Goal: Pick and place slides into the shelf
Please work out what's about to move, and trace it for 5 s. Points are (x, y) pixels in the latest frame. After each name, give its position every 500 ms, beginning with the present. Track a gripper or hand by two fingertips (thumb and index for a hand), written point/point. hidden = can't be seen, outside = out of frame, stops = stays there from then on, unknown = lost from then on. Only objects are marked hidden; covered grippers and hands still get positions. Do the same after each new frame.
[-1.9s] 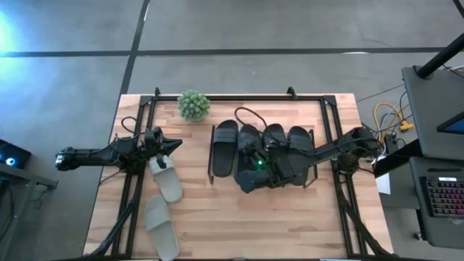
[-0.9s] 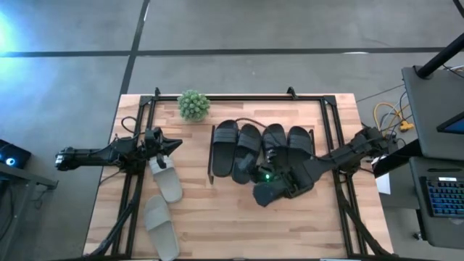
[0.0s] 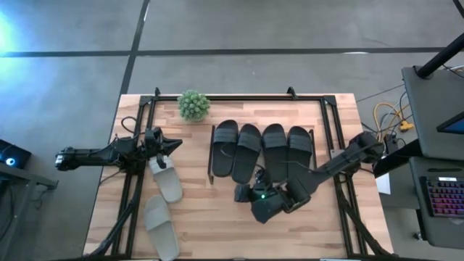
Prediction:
robot's right gripper: (234, 191)/(236, 191) (235, 191)/(236, 191) (244, 182)/(245, 183) (237, 204)/(238, 204) (230, 238)/(231, 237) (232, 249)/(232, 248) (219, 227)/(219, 225) (221, 184)/(220, 183) (288, 158)/(287, 157) (305, 151)/(304, 150) (309, 150)/(308, 149)

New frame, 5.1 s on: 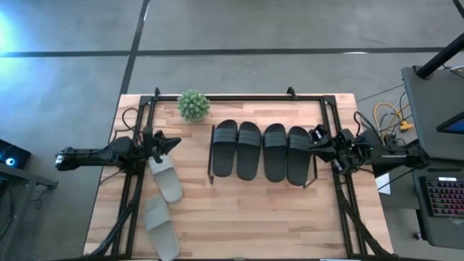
robot's left gripper: (181, 139)/(181, 140) (172, 133)/(172, 133) (176, 133)/(176, 133) (173, 141)/(173, 141) (174, 147)/(174, 147) (168, 168)/(168, 168) (148, 213)/(148, 213) (160, 229)/(161, 231) (156, 231)/(160, 239) (157, 232)/(159, 238) (155, 227)/(159, 235)
robot's right gripper: (311, 150)/(310, 149) (306, 143)/(305, 142) stops

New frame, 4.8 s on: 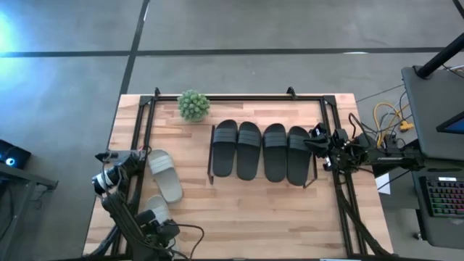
grey slide sandal: (161, 228) (161, 228) (161, 227) (161, 226) (179, 230) (201, 236) (225, 226) (226, 220) (226, 214) (227, 209) (227, 209)
robot's left gripper: (157, 229)/(160, 235) (152, 223)/(157, 232) (151, 218)/(156, 226) (153, 220)/(154, 222) (159, 232)/(159, 233) (199, 223)/(199, 223) (223, 214)/(223, 214) (226, 208)/(226, 208) (223, 195)/(223, 195) (227, 196)/(228, 201) (223, 194)/(226, 206)

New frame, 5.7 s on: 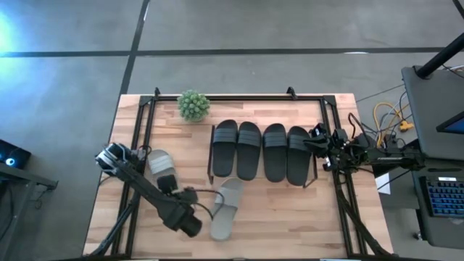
grey slide sandal: (165, 176) (165, 176) (165, 176) (167, 178) (173, 188) (179, 197) (187, 217) (215, 244) (250, 228) (257, 215) (254, 210)
robot's left gripper: (175, 191)/(180, 203) (162, 181)/(167, 191) (161, 178)/(165, 187) (159, 166)/(162, 175) (160, 164)/(163, 172) (167, 168)/(167, 168) (183, 200)/(183, 200) (220, 241)/(220, 241) (257, 212)/(257, 212) (258, 203)/(258, 203) (256, 198)/(256, 201)

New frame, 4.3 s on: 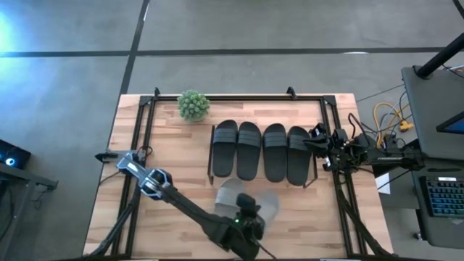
grey slide sandal: (259, 217) (255, 212) (253, 210) (252, 210) (251, 210) (250, 210) (248, 209) (246, 208) (244, 206) stops
robot's left gripper: (260, 207)/(260, 207) (256, 199)/(256, 199) (254, 196)/(253, 203) (259, 206)/(260, 220) (276, 216)/(276, 229) (281, 219)/(281, 220) (277, 208)/(277, 208) (263, 200)/(263, 200) (274, 206)/(274, 206) (221, 236)/(221, 236) (216, 252)/(216, 252)

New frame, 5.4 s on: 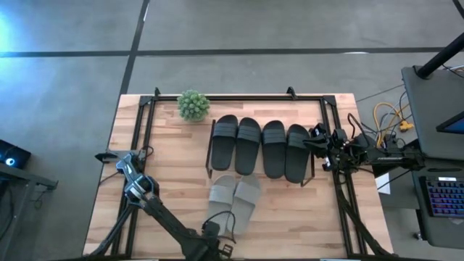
grey slide sandal: (219, 206) (224, 174) (228, 148) (228, 144) stops
hand on the left: outside outside outside outside outside outside outside (185, 256)/(182, 246) (186, 257)/(186, 247) (192, 258)/(194, 251) (199, 259)/(202, 255)
robot's left gripper: (215, 245)/(215, 245) (228, 211)/(228, 211) (231, 208)/(231, 208) (229, 232)/(229, 232) (209, 113)/(209, 113) (226, 61)/(226, 61) (250, 86)/(250, 86) (251, 78)/(251, 78) (234, 95)/(234, 95) (233, 112)/(233, 112) (236, 119)/(236, 119)

